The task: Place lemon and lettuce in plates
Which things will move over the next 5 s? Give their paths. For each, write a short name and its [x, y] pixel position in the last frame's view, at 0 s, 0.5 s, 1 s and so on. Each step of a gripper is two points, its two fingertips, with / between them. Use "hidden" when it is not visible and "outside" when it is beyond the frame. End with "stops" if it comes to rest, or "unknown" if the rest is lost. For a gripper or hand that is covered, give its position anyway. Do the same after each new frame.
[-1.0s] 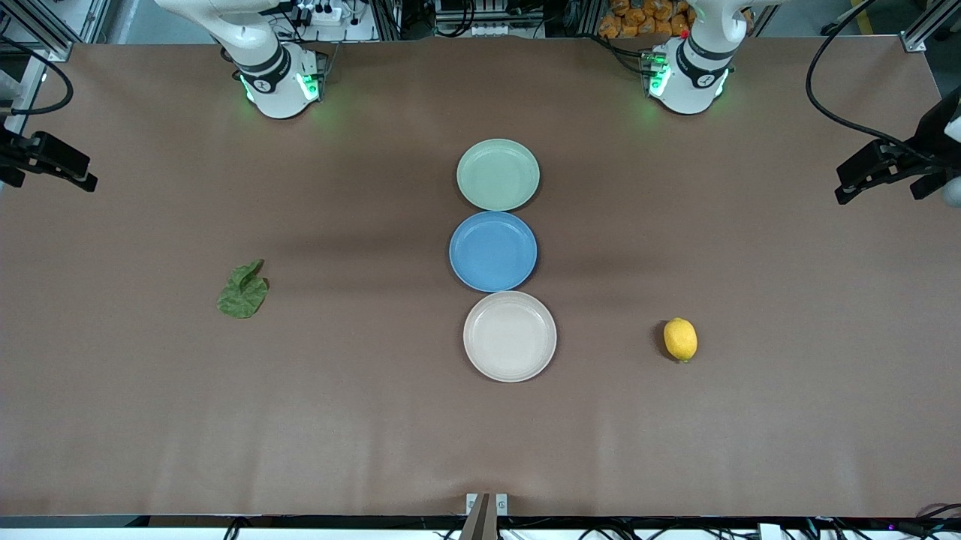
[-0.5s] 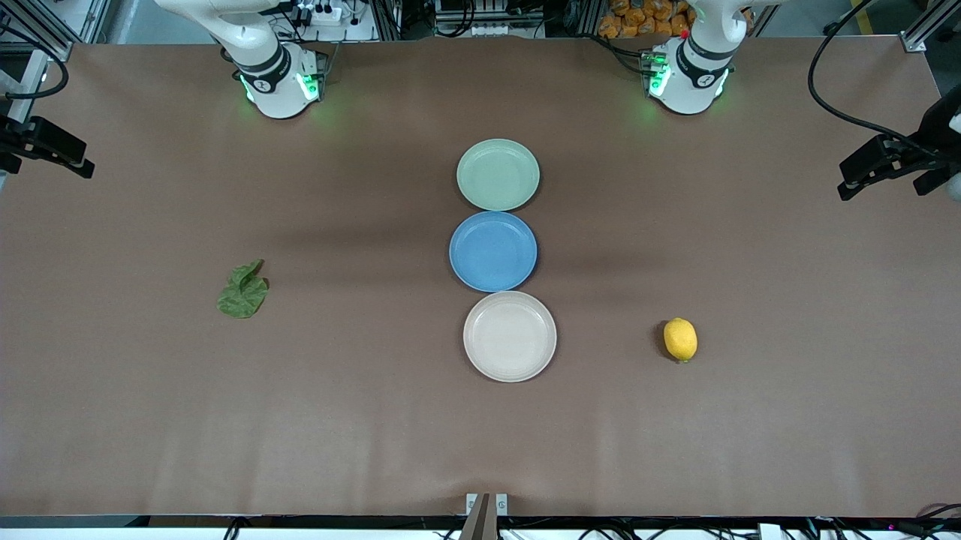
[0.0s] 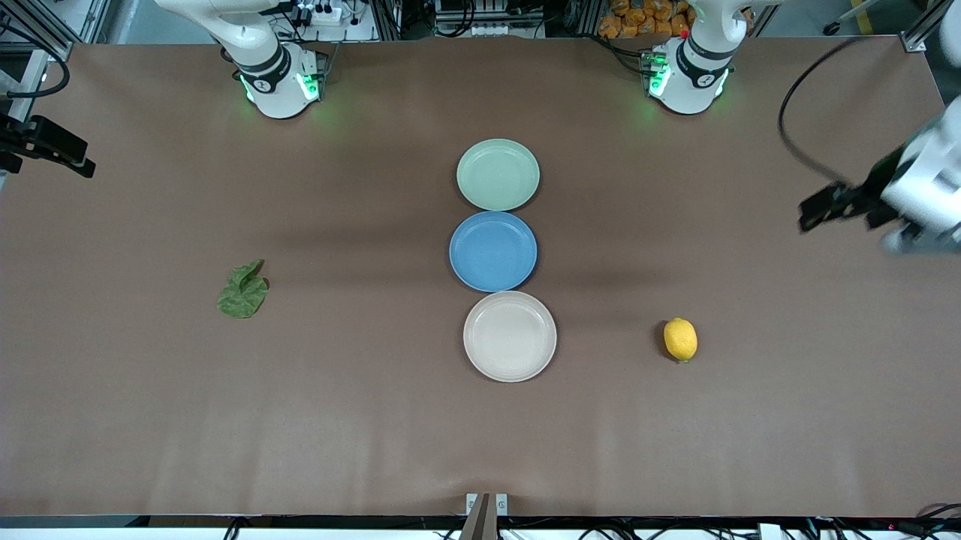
yellow lemon: [680, 339] [680, 339] [680, 339] [680, 339] [680, 339] [658, 335] [607, 326] hidden hidden hidden [526, 315]
green lettuce leaf: [243, 291] [243, 291] [243, 291] [243, 291] [243, 291] [242, 291] [236, 288] [258, 268] [340, 229] [422, 190] [481, 172]
robot's left gripper: [803, 229]/[863, 225] [715, 314]/[762, 312] [680, 339]/[721, 337] [665, 345]/[704, 344] [664, 342]/[696, 340] [653, 341]/[679, 338] [561, 321]/[589, 320] [509, 303]/[536, 307] [515, 313]/[541, 316] [505, 315]/[544, 320] [533, 333]/[578, 336]
robot's right gripper: [24, 168]/[91, 172] [50, 200]/[113, 202] [123, 257]/[174, 259] [187, 271]/[229, 273] [211, 288]/[249, 291] [225, 293]/[256, 297] [236, 293]/[240, 293] [246, 280]/[246, 280] [348, 243]/[349, 243] [427, 187]/[428, 188] [482, 170]/[484, 170]

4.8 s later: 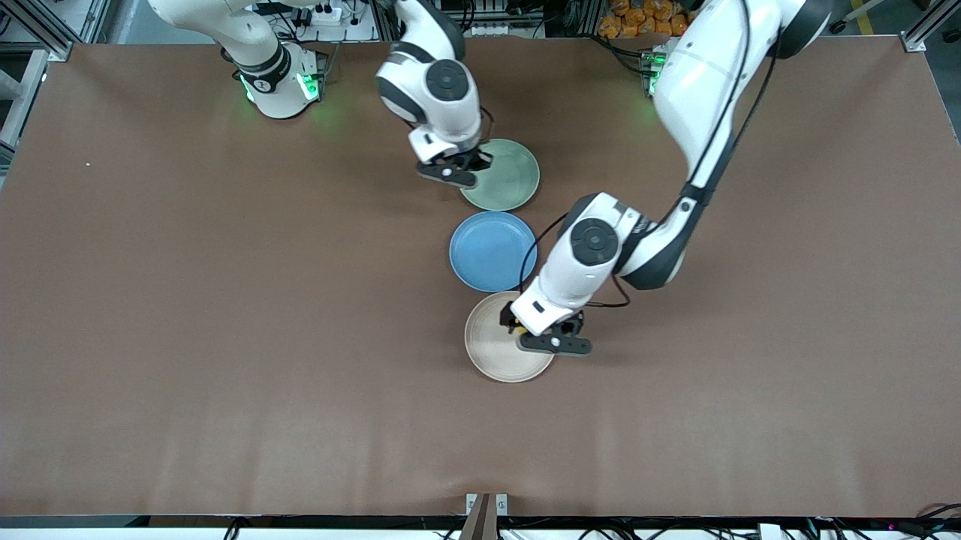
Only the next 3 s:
green lettuce leaf: [471, 166] [496, 181] [501, 184] stops
robot's left gripper: [511, 330]/[553, 334] [584, 322]/[635, 323] [714, 280]/[777, 275] [794, 234]/[856, 227] [819, 211]/[880, 202] stops
robot's right gripper: [467, 169]/[468, 169] [488, 173]/[502, 178] [445, 174]/[483, 186] [371, 228]/[413, 239] [264, 280]/[310, 287] [172, 297]/[223, 300] [102, 260]/[159, 266]

